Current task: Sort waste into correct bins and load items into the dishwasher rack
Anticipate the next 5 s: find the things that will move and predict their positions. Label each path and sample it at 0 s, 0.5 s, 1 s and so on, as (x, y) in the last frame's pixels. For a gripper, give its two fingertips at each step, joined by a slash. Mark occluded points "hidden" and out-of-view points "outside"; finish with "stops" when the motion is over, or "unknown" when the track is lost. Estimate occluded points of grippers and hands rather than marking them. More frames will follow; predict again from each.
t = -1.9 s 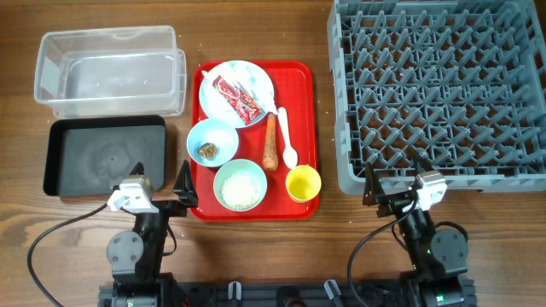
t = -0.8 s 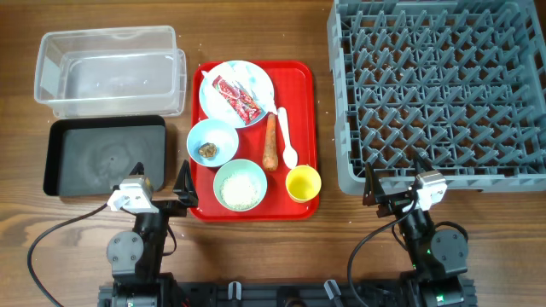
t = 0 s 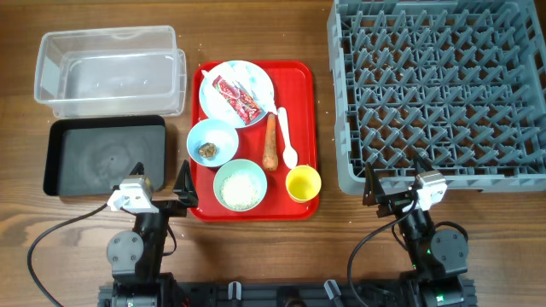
red wrapper: (236, 99) (236, 99) (236, 99) (236, 99) (236, 99) (236, 99) (236, 99) (236, 99) (236, 89) (235, 73) (194, 77)
white crumpled napkin: (240, 88) (240, 88) (240, 88) (240, 88) (240, 88) (240, 88) (240, 88) (240, 88) (244, 77) (250, 60) (197, 64)
robot's left gripper: (143, 163)/(186, 162) (143, 163)/(186, 162) (143, 163)/(186, 162) (143, 163)/(186, 162) (143, 163)/(186, 162) (143, 163)/(186, 162) (134, 152)/(180, 151) (149, 52)/(198, 45) (221, 94)/(256, 82) (242, 79)/(242, 79) (104, 58)/(118, 40)
robot's right gripper: (368, 163)/(412, 154) (368, 163)/(412, 154) (368, 163)/(412, 154) (368, 163)/(412, 154) (368, 163)/(412, 154) (368, 163)/(412, 154) (375, 158)/(421, 148) (374, 112)/(425, 102) (360, 117)/(405, 109) stops

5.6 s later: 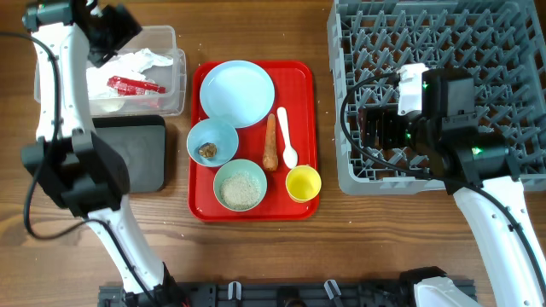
light blue bowl: (212, 142) (212, 142) (212, 142) (157, 143) (103, 140) (121, 131) (202, 127) (208, 135) (214, 143) stops
brown food scrap: (207, 151) (207, 151) (207, 151) (151, 151) (95, 163) (70, 186) (74, 187) (74, 187) (74, 187) hidden (74, 187)
green bowl: (240, 185) (240, 185) (240, 185) (241, 187) (242, 188) (242, 188) (242, 189) (241, 190) (241, 191) (165, 163) (123, 136)
white rice: (240, 190) (240, 190) (240, 190) (241, 192) (242, 194) (242, 194) (242, 194) (241, 195) (241, 196) (164, 169) (123, 158)
robot's left gripper: (116, 52)/(142, 30) (243, 98)/(273, 103) (221, 142)/(241, 140) (226, 123)/(226, 123) (124, 136)/(124, 136) (90, 122)/(90, 122) (240, 135)/(240, 135) (231, 141)/(255, 148) (260, 202)/(265, 205) (244, 150)/(244, 150) (124, 127)/(124, 127)

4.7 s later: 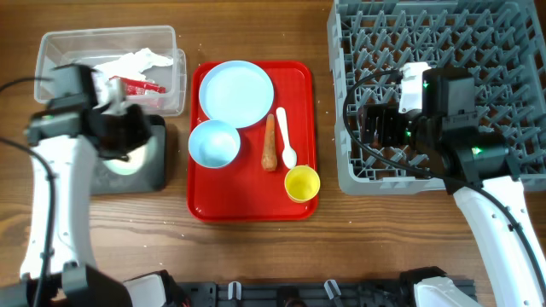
green bowl: (128, 149) (118, 125) (118, 122) (150, 134) (225, 179) (225, 189) stops
white rice: (125, 155) (120, 160) (118, 159) stops
carrot: (270, 143) (270, 143) (270, 143) (270, 143) (270, 143) (270, 143) (270, 143) (270, 129) (157, 135) (92, 157) (98, 164)
robot's left gripper: (153, 132)/(153, 132) (110, 112)/(110, 112) (88, 112)/(88, 112) (153, 114)/(153, 114) (253, 193)/(253, 193) (242, 151)/(269, 155) (259, 138)/(279, 138) (270, 147)/(273, 147) (160, 104)/(163, 102) (94, 164)/(97, 158) (96, 165)/(108, 144)
robot's right gripper: (359, 115)/(405, 110) (359, 115)/(405, 110) (359, 115)/(405, 110) (359, 116)/(405, 111) (357, 116)/(401, 112) (348, 107)/(390, 101) stops

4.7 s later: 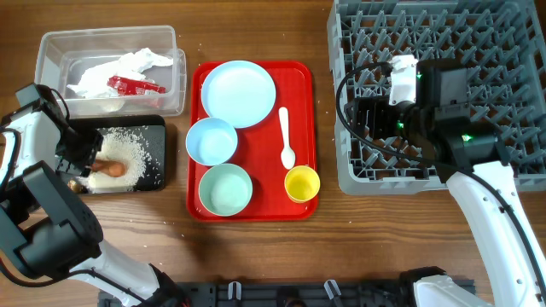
yellow cup: (303, 183) (303, 183) (303, 183) (293, 178) (277, 127) (264, 81) (294, 82) (372, 108) (384, 141) (392, 160) (392, 160)
robot's left gripper: (93, 170)/(100, 153) (105, 127)/(126, 108) (273, 164)/(296, 173) (287, 178)/(287, 179) (249, 92)/(249, 92) (257, 85)/(257, 85) (260, 89)/(259, 83) (222, 112)/(242, 105) (204, 116)/(229, 110) (204, 119)/(229, 112) (194, 117)/(216, 110)
robot's right gripper: (346, 108)/(388, 103) (343, 106)/(385, 100) (356, 106)/(399, 108) (357, 106)/(400, 108) (315, 82)/(345, 69) (276, 90)/(283, 70) (291, 82)/(294, 69) (395, 122)/(418, 127) (389, 145)/(424, 150) (365, 94)/(404, 97) (274, 52)/(303, 51)

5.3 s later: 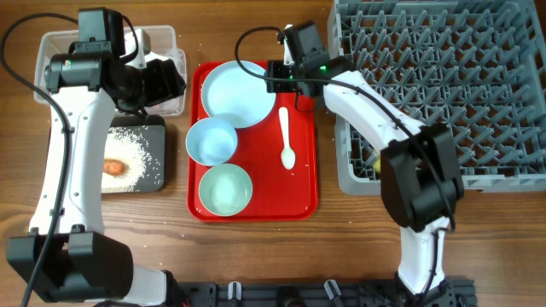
light blue plate: (238, 94) (241, 99) (265, 59) hidden hidden hidden hidden (387, 32) stops
light blue bowl: (212, 142) (212, 144) (212, 144) (212, 144) (212, 144) (212, 144) (212, 144) (212, 144) (212, 144) (220, 133) (241, 106)
robot's right gripper: (265, 77)/(287, 76) (272, 97)/(280, 95) (298, 62)/(299, 62) (415, 2)/(416, 2) (448, 10)/(449, 10) (414, 3)/(414, 3) (372, 27)/(412, 8) (259, 91)/(293, 83) (233, 131)/(247, 130) (237, 139)/(238, 139) (268, 107)/(268, 107)

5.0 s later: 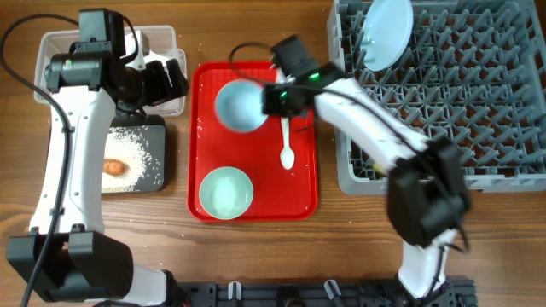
light blue bowl: (241, 106) (385, 92) (421, 76) (401, 73) (395, 82) (389, 92) (380, 104) (367, 126) stops
green bowl: (226, 193) (226, 193) (226, 193) (226, 193) (226, 193) (226, 193) (226, 193) (226, 192) (261, 169) (429, 58) (458, 80)
robot's right gripper: (268, 107)/(268, 107) (441, 105)/(441, 105) (416, 60)/(416, 60) (404, 63)/(405, 63) (404, 77)/(404, 77) (397, 81)/(397, 81) (346, 109)/(363, 91) (234, 149)/(258, 140) (250, 183)/(251, 183) (464, 85)/(464, 85) (467, 72)/(467, 72)

